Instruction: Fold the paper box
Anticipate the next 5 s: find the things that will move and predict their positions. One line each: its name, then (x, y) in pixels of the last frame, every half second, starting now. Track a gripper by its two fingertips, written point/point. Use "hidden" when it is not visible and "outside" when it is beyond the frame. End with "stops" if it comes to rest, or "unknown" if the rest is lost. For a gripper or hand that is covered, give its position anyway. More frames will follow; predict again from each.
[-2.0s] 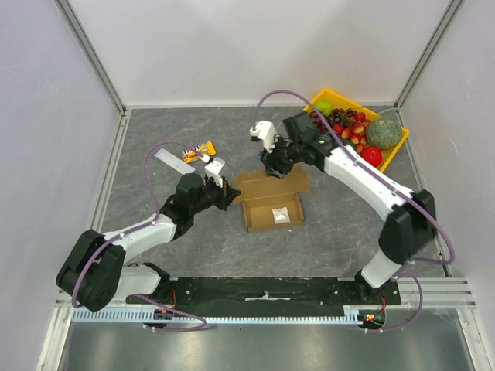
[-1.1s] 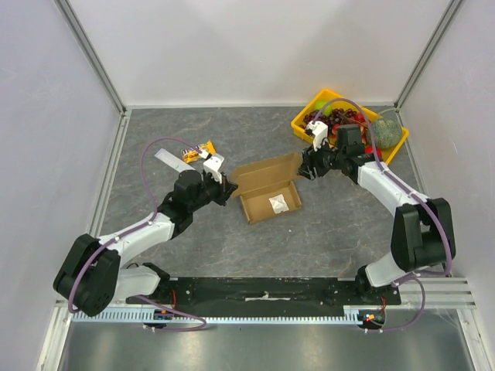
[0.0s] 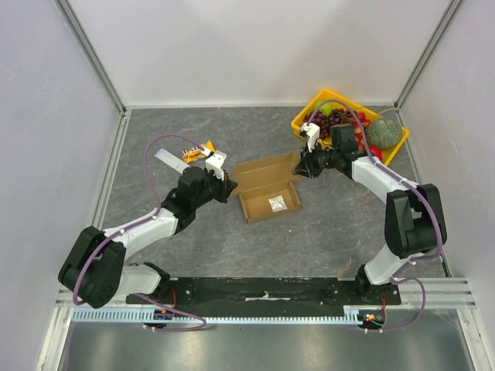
brown cardboard box: (268, 187) (262, 183) (260, 179) (262, 183) (263, 188) (263, 188) (263, 193) (265, 197) (265, 203) (265, 210) (265, 214)
robot's left gripper: (237, 183)/(237, 183) (234, 179)/(234, 179) (232, 170)/(232, 170) (235, 176)/(237, 176) (238, 179)/(240, 179) (236, 180)/(239, 181) (236, 186)/(239, 186) (237, 190)/(239, 191) (237, 194)/(237, 194) (237, 201)/(237, 201) (237, 211)/(240, 211)
robot's right gripper: (294, 171)/(295, 170) (290, 169)/(290, 169) (287, 168)/(287, 168) (286, 172)/(286, 172) (288, 179)/(288, 179) (285, 176)/(285, 176) (285, 183)/(285, 183) (287, 187)/(287, 187) (279, 188)/(289, 186) (282, 189)/(296, 184) (262, 188)/(276, 182)

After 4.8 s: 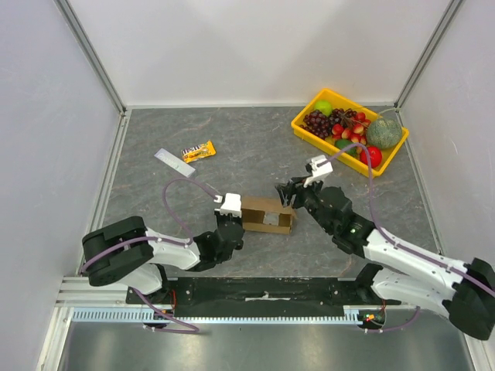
robot's left gripper: (237, 206)/(237, 206) (235, 215)/(243, 216) (228, 225)/(249, 229) (234, 238)/(257, 245) (256, 265)/(275, 280) (219, 220)/(231, 223) (230, 220)/(240, 223) (235, 210)/(244, 212) (252, 214)/(252, 214) (245, 224)/(245, 224) (245, 224)/(245, 224)
robot's right gripper: (276, 184)/(291, 178) (259, 197)/(269, 192) (259, 200)/(267, 196) (260, 200)/(269, 196) (266, 205)/(275, 200) (269, 211)/(278, 206) (270, 215)/(279, 208) (286, 178)/(286, 178) (286, 193)/(286, 193) (270, 222)/(270, 222) (271, 221)/(271, 221)

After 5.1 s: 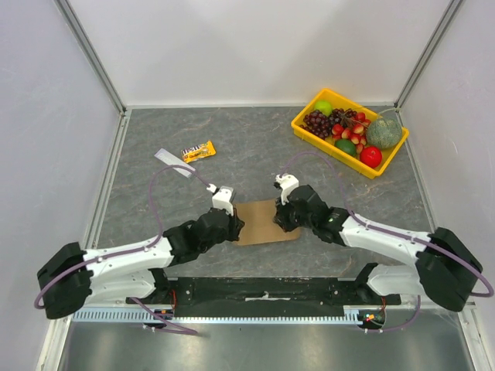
robot's left gripper: (243, 222)/(243, 222) (223, 219)/(244, 222) (225, 229)/(247, 231) (228, 233)/(250, 236) (230, 236)/(250, 238) (233, 238)/(252, 240) stops
robot's right gripper: (274, 219)/(274, 219) (282, 220)/(303, 212) (283, 230)/(302, 224) (281, 232)/(299, 227) (279, 234)/(296, 229) (276, 236)/(292, 231) stops

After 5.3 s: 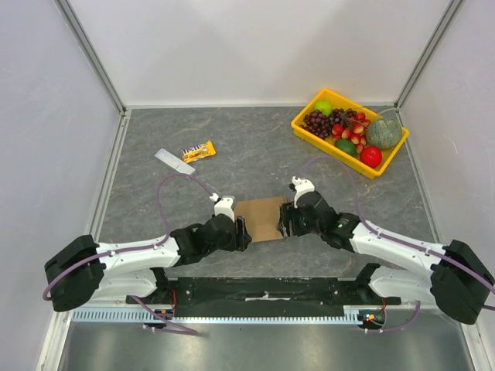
robot's left gripper: (236, 236)/(250, 238) (236, 235)/(250, 238) (235, 235)/(249, 237) (234, 235)/(249, 237) (229, 234)/(247, 237) (226, 231)/(247, 234) (226, 230)/(246, 232) (222, 226)/(243, 228) (217, 232)/(237, 234) (216, 235)/(235, 237) (228, 232)/(242, 235)
robot's right gripper: (278, 227)/(294, 222) (268, 210)/(274, 207) (257, 204)/(263, 200) (256, 202)/(261, 198) (255, 200)/(260, 197) stops

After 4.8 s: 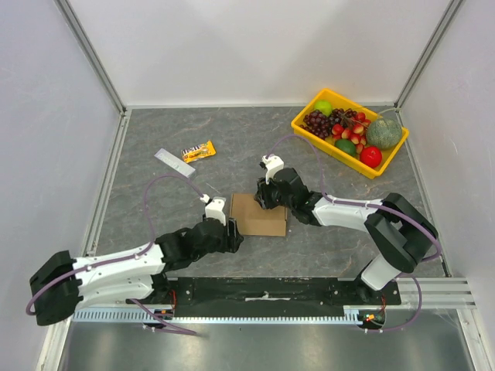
robot's left gripper: (227, 234)/(242, 237) (224, 229)/(236, 231) (222, 231)/(234, 233) (224, 232)/(232, 233) (226, 228)/(233, 229) (227, 229)/(228, 229) (227, 232)/(227, 232) (231, 236)/(231, 236) (241, 241)/(241, 241) (248, 248)/(248, 248) (249, 248)/(249, 248)
robot's right gripper: (255, 197)/(261, 194) (255, 197)/(260, 194) (254, 197)/(260, 194) (254, 197)/(259, 194) (254, 197)/(259, 194) (265, 178)/(270, 176) (280, 193)/(280, 193) (282, 220)/(282, 220) (287, 232)/(287, 232) (283, 236)/(283, 236) (279, 241)/(279, 241)

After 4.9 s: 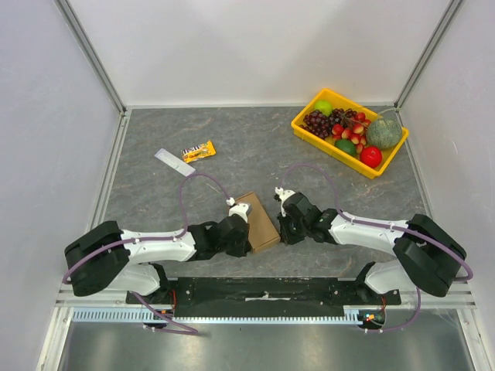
brown cardboard box: (255, 223) (260, 223) (261, 223) (260, 222) (259, 221) (259, 220) (263, 222) (263, 223) (262, 223) (260, 211) (259, 204)
robot's left gripper: (249, 248)/(249, 248) (247, 245)/(247, 245) (234, 236)/(234, 236) (235, 212)/(235, 212) (246, 207)/(246, 207) (246, 205)/(246, 205) (236, 223)/(236, 223) (246, 245)/(246, 245) (256, 249)/(256, 249) (237, 226)/(246, 227) (211, 217)/(235, 217)
robot's right gripper: (280, 240)/(280, 240) (277, 246)/(277, 246) (286, 226)/(286, 226) (280, 211)/(280, 211) (273, 210)/(273, 210) (274, 209)/(274, 209) (285, 219)/(285, 219) (283, 238)/(283, 238) (281, 235)/(281, 235) (276, 218)/(279, 217) (295, 190)/(320, 189)

